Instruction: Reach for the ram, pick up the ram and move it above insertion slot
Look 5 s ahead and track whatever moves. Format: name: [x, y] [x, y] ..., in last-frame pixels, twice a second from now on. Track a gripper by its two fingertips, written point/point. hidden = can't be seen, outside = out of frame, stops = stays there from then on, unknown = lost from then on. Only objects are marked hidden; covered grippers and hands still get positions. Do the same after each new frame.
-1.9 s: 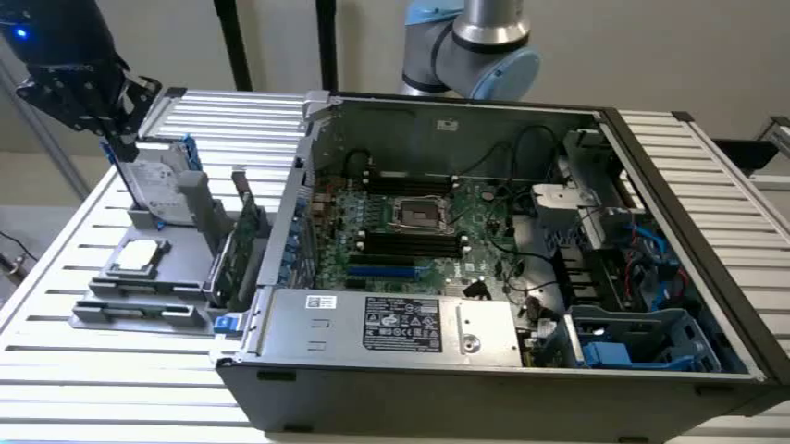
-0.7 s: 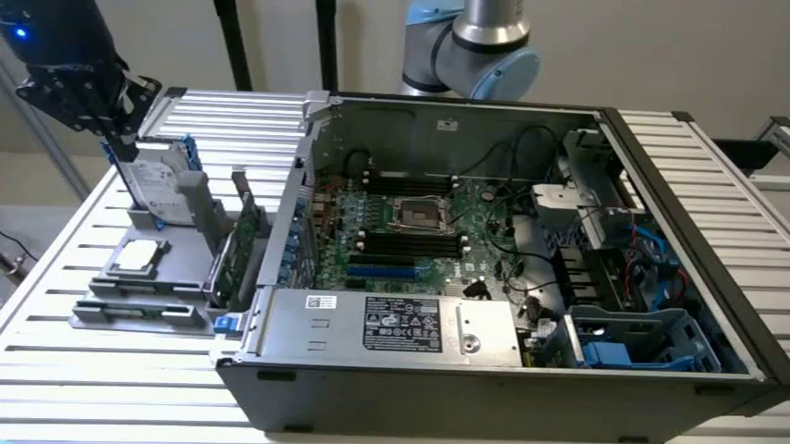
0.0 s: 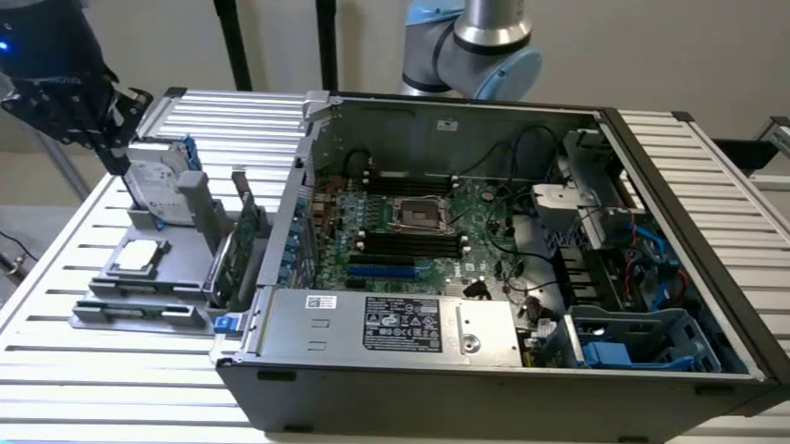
gripper: [122, 169]/[121, 169] [112, 184]/[112, 184] [103, 201]/[102, 200] [93, 217]/[93, 217] stops

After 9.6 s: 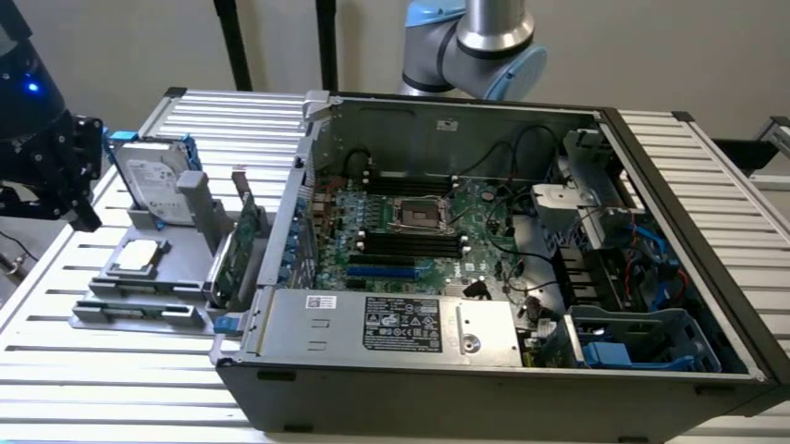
gripper: [89, 228]/[88, 228] [89, 227]/[88, 229] [96, 221]/[83, 236] [102, 225]/[85, 245] [105, 231]/[89, 250] [109, 236]/[93, 256] [112, 243]/[97, 263] [115, 249]/[100, 269] [118, 255]/[103, 275] [121, 261]/[106, 280] [123, 266]/[109, 286]

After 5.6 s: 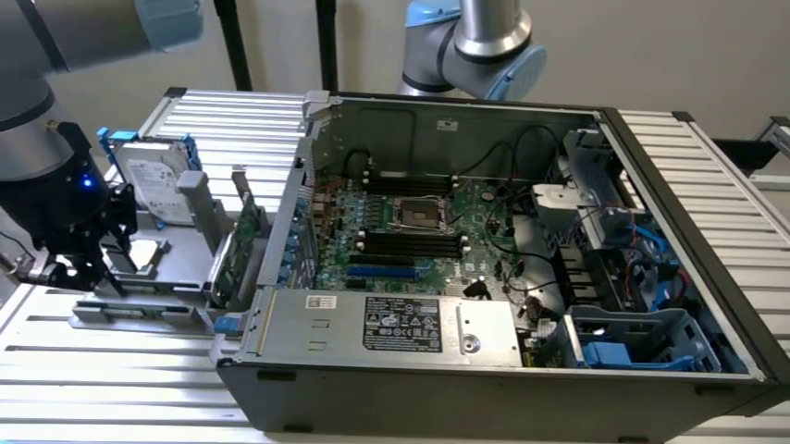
gripper: [127, 272]/[113, 292] [129, 277]/[116, 297] [132, 282]/[120, 302] [135, 287]/[123, 307] [138, 292]/[126, 311] [140, 296]/[129, 315] [142, 299]/[131, 318] stops

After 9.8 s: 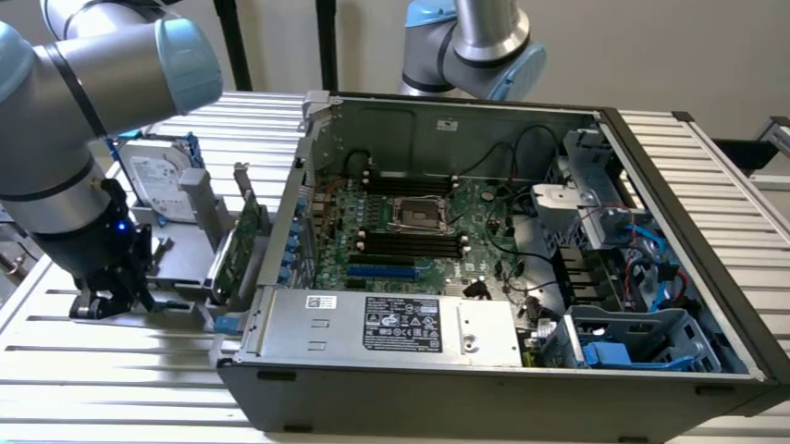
green RAM stick: [138, 307] [138, 306] [138, 304] [137, 302] [136, 298] [134, 293] [132, 286] [130, 277] [130, 266] [136, 254] [144, 241]
gripper: [144, 308]/[142, 311] [143, 307]/[142, 310] [142, 306]/[141, 308] [141, 303]/[140, 306] [140, 301]/[138, 303] [138, 297]/[136, 300] [134, 290]/[132, 293] [129, 280]/[128, 283] [128, 269]/[127, 271] [133, 257]/[131, 260] [142, 244]/[141, 247]

